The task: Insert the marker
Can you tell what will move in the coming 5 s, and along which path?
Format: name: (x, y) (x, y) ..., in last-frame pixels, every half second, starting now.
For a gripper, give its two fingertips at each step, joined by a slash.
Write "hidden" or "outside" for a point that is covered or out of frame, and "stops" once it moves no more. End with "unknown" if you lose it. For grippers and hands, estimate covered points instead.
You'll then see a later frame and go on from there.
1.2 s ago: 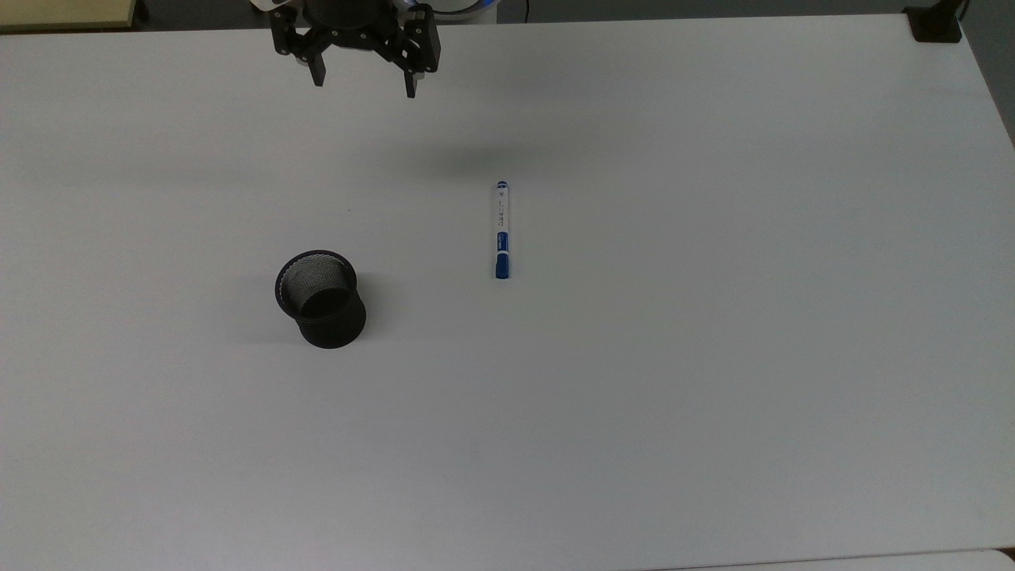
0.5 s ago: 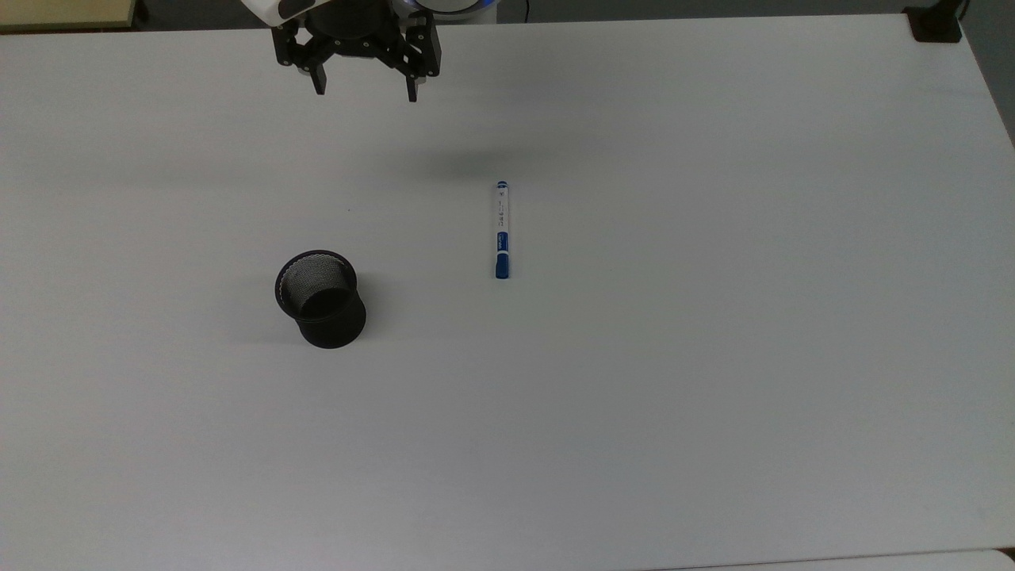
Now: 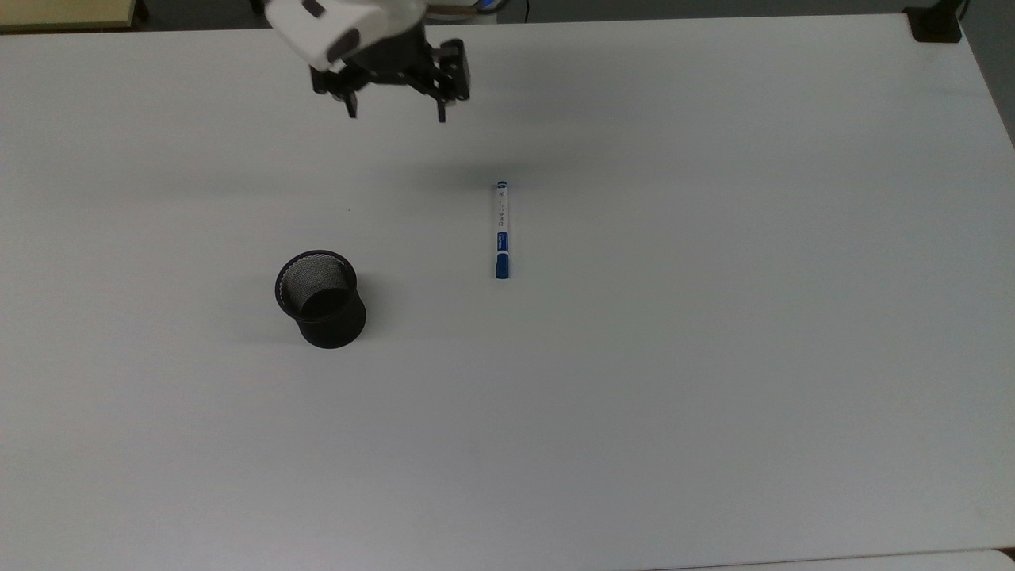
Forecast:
blue and white marker: (503, 230) (503, 230) (503, 230) (503, 230) (504, 232) (486, 222) (402, 209) (314, 239) (285, 281) (290, 293) (302, 291)
gripper: (358, 114)/(438, 117) (422, 189)/(493, 192) (457, 237)/(511, 243) (478, 256)/(525, 262) (503, 269)/(517, 271) (490, 266)/(505, 268) (387, 219)/(406, 223) (278, 259)/(297, 264) (243, 313)/(261, 319) (270, 324)/(287, 329) (271, 320)/(287, 326)

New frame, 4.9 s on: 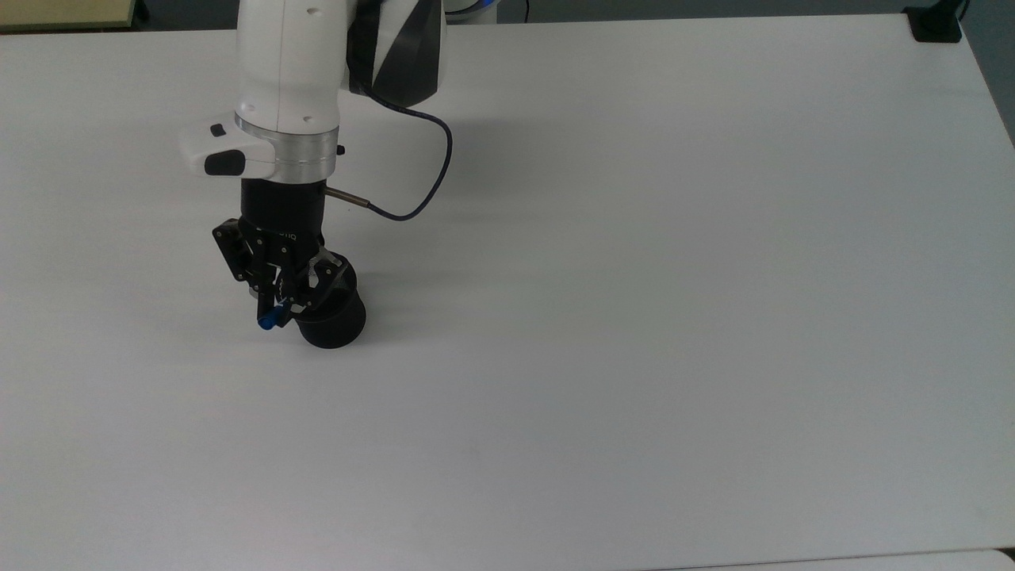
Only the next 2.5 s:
blue and white marker: (301, 292) (303, 289) (316, 301) stops
gripper: (271, 321)/(288, 327) (274, 317)/(291, 324) (255, 300)/(321, 325) (253, 251)/(325, 283) (344, 153)/(424, 175) (313, 115)/(398, 119)

